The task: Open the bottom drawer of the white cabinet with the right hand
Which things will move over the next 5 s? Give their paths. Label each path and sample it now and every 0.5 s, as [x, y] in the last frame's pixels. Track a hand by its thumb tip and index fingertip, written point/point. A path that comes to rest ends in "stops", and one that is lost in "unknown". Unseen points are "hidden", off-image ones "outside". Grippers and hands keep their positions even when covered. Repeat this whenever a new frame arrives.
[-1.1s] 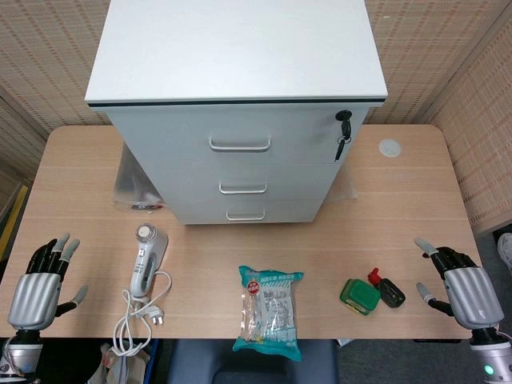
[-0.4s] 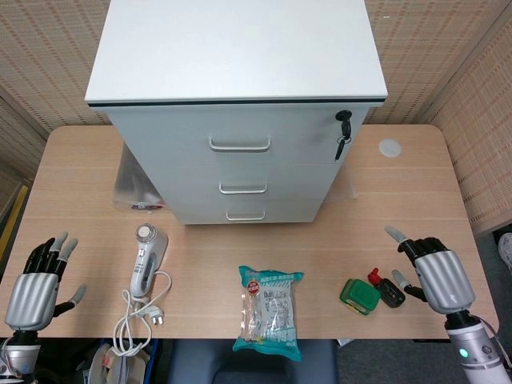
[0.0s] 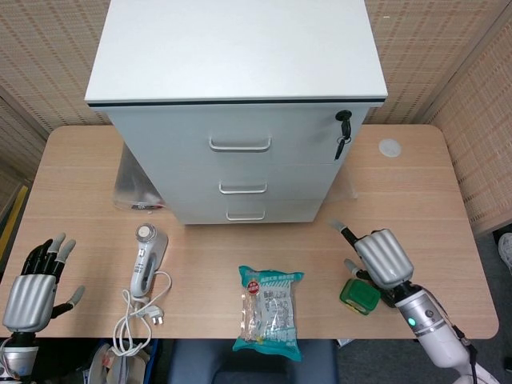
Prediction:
white drawer with handle: [246, 210] [246, 210] [246, 210] [245, 210] [245, 212] [244, 221] [245, 228] [245, 233] [245, 239] [245, 243] [245, 245]
right robot hand: [346, 260]/[332, 222] [300, 254]/[279, 215] [280, 251]/[258, 216] [275, 248]/[253, 214] [272, 253]/[249, 219] [271, 268]/[247, 235] [272, 282]/[246, 249] [273, 291]/[246, 258] [274, 302]/[246, 270] [277, 314]/[245, 281] [281, 322]/[246, 288]

